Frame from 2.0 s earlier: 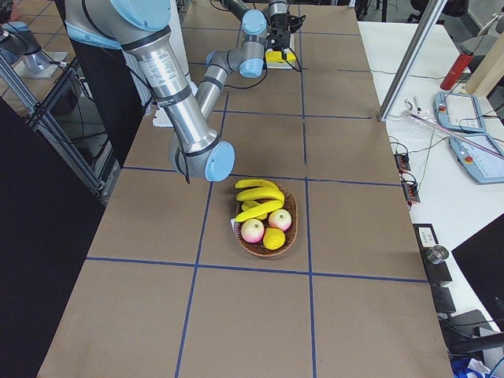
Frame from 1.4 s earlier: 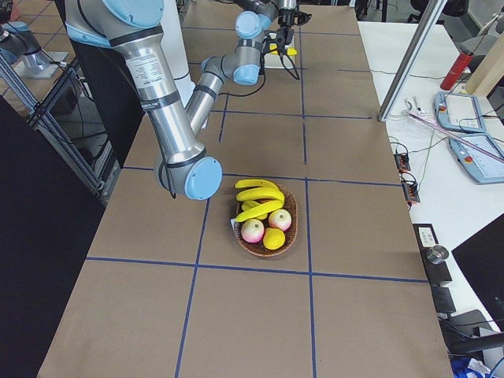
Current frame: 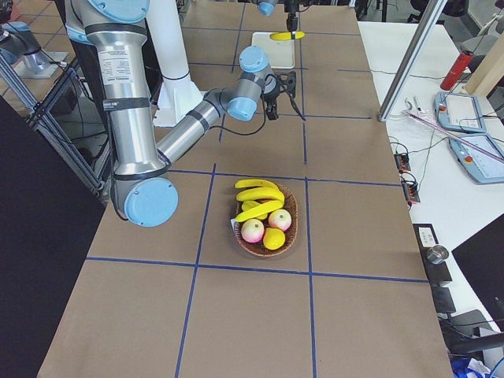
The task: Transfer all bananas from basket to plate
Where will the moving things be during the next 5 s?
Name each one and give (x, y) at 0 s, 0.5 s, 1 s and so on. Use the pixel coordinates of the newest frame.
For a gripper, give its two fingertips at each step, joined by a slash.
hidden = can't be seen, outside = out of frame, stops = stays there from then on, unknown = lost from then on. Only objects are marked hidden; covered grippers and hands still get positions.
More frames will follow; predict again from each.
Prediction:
robot's left gripper: (291, 41)/(292, 41) (287, 38)/(289, 40) (281, 37)/(282, 39) (283, 39)/(284, 41) (282, 38)/(284, 41) (282, 34)/(285, 41) (287, 25)/(290, 31) (287, 21)/(290, 24) stops
robot's right gripper: (277, 97)/(276, 118) (278, 130)/(279, 150) (279, 139)/(279, 159) (280, 138)/(280, 158) (282, 135)/(281, 156) (282, 135)/(282, 156) (282, 146)/(283, 168) (280, 156)/(281, 178) (264, 156)/(267, 175) (257, 161)/(260, 178) (252, 168)/(255, 184)

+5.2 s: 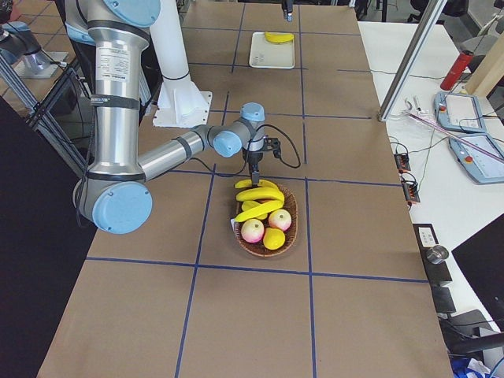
slim curved yellow banana: (258, 185) (258, 185) (259, 184) (260, 184) (264, 180) (269, 174) (275, 158) (276, 130) (277, 100) (273, 85) (268, 73)
robot's left gripper: (285, 20)/(289, 22) (285, 20)/(289, 22) (285, 21)/(289, 23) (285, 22)/(288, 24) (285, 24)/(288, 26) (285, 24)/(289, 27) (286, 25)/(289, 27) (289, 26)/(294, 27) (288, 37)/(295, 36) (286, 42)/(295, 38) (276, 56)/(286, 50)
robot's right gripper: (251, 170)/(254, 186) (249, 172)/(252, 187) (249, 174)/(252, 188) (251, 178)/(253, 186) (254, 179)/(256, 186) (257, 169)/(259, 177) (262, 153)/(265, 161) (268, 123)/(270, 132) (267, 91)/(269, 101) (254, 77)/(256, 87) (248, 65)/(251, 75)

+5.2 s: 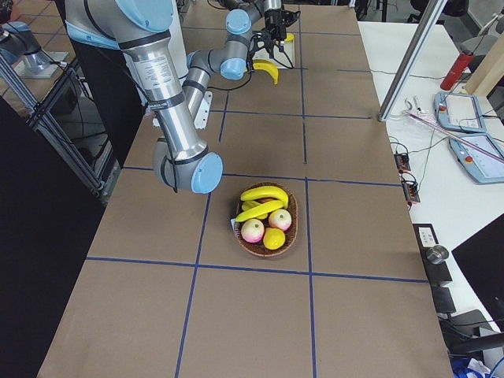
slim curved yellow banana: (265, 68) (265, 64) (265, 63) (265, 64) (265, 64) (266, 63) (272, 54) (278, 45) (279, 42) (276, 41) (274, 41)
robot's left gripper: (272, 59)/(281, 53) (266, 65)/(274, 59) (262, 68)/(269, 63) (263, 68)/(267, 65) (263, 68)/(267, 65) (270, 69)/(274, 66) (284, 57)/(288, 56) (287, 48)/(290, 49) (282, 40)/(283, 43) (279, 40)/(279, 45) (279, 40)/(279, 45)
robot's right gripper: (248, 62)/(251, 71) (248, 58)/(251, 67) (247, 57)/(250, 66) (247, 57)/(250, 66) (245, 51)/(251, 69) (243, 46)/(249, 65) (245, 59)/(250, 78) (253, 77)/(257, 97) (258, 87)/(260, 106) stops

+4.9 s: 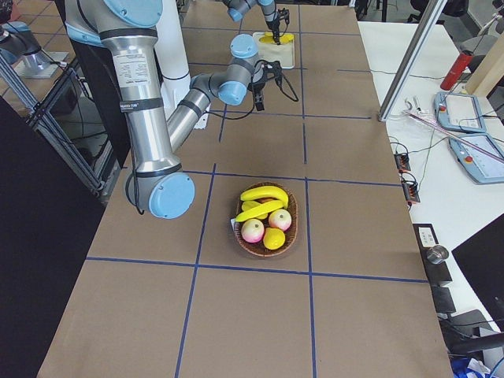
thick yellow banana: (265, 193) (265, 193) (265, 193) (265, 193) (265, 193) (265, 193) (265, 193) (265, 193) (270, 178) (272, 148) (272, 104)
robot's left gripper: (279, 40)/(279, 45) (278, 39)/(278, 46) (277, 36)/(277, 46) (274, 33)/(274, 41) (274, 39)/(275, 46) (271, 44)/(272, 51) (271, 44)/(273, 51) (271, 45)/(272, 51) (269, 47)/(270, 53) (270, 47)/(270, 54) (273, 50)/(275, 54)
robot's right gripper: (260, 90)/(262, 109) (260, 90)/(262, 109) (261, 91)/(264, 110) (262, 113)/(263, 132) (263, 150)/(261, 167) (258, 171)/(259, 186) (257, 183)/(259, 198) (256, 190)/(258, 199) (259, 182)/(261, 190) (267, 138)/(268, 146) (267, 87)/(268, 96)

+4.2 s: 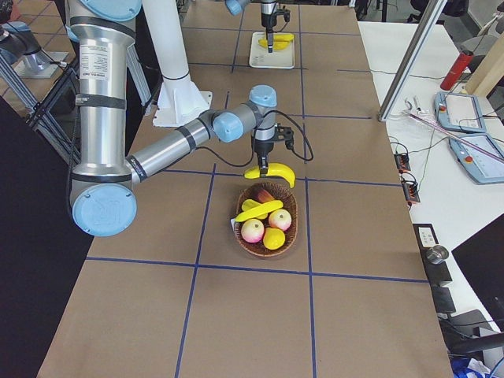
thick yellow banana: (272, 172) (272, 128) (272, 84) (265, 70) (261, 64) (261, 61) (261, 61) (261, 61) (261, 61) (266, 61) (276, 57)
robot's left gripper: (269, 47)/(270, 53) (271, 48)/(272, 54) (275, 53)/(280, 53) (278, 57)/(286, 51) (280, 57)/(290, 48) (274, 64)/(283, 55) (267, 67)/(277, 60) (268, 68)/(275, 62) (269, 68)/(274, 63) (274, 67)/(278, 63) (283, 62)/(287, 61)
robot's right gripper: (262, 168)/(263, 176) (269, 114)/(271, 123) (264, 74)/(265, 83) (256, 67)/(257, 75) (251, 62)/(253, 71) (250, 59)/(252, 68) (252, 59)/(253, 68) (252, 60)/(254, 69) (252, 57)/(254, 70) (248, 51)/(252, 70) (246, 60)/(248, 79)

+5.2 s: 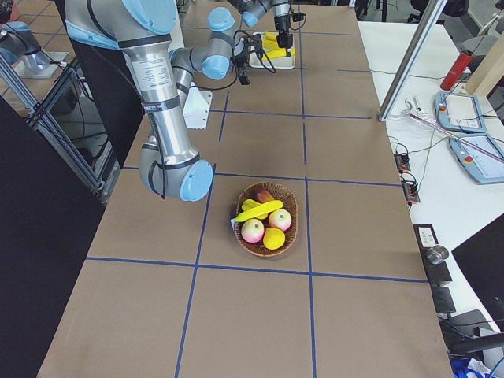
robot's left gripper: (285, 58)/(288, 58) (280, 50)/(283, 52) (280, 51)/(282, 53) (281, 49)/(283, 53) (278, 44)/(281, 50) (273, 43)/(274, 47) (277, 42)/(277, 45) (281, 42)/(281, 45) stops
robot's right gripper: (246, 65)/(248, 84) (249, 74)/(250, 93) (251, 77)/(252, 95) (252, 78)/(253, 96) (254, 84)/(255, 101) (258, 107)/(258, 124) (260, 134)/(261, 152) (261, 163)/(265, 183) (260, 186)/(266, 207) (261, 195)/(266, 216) (261, 197)/(266, 218)

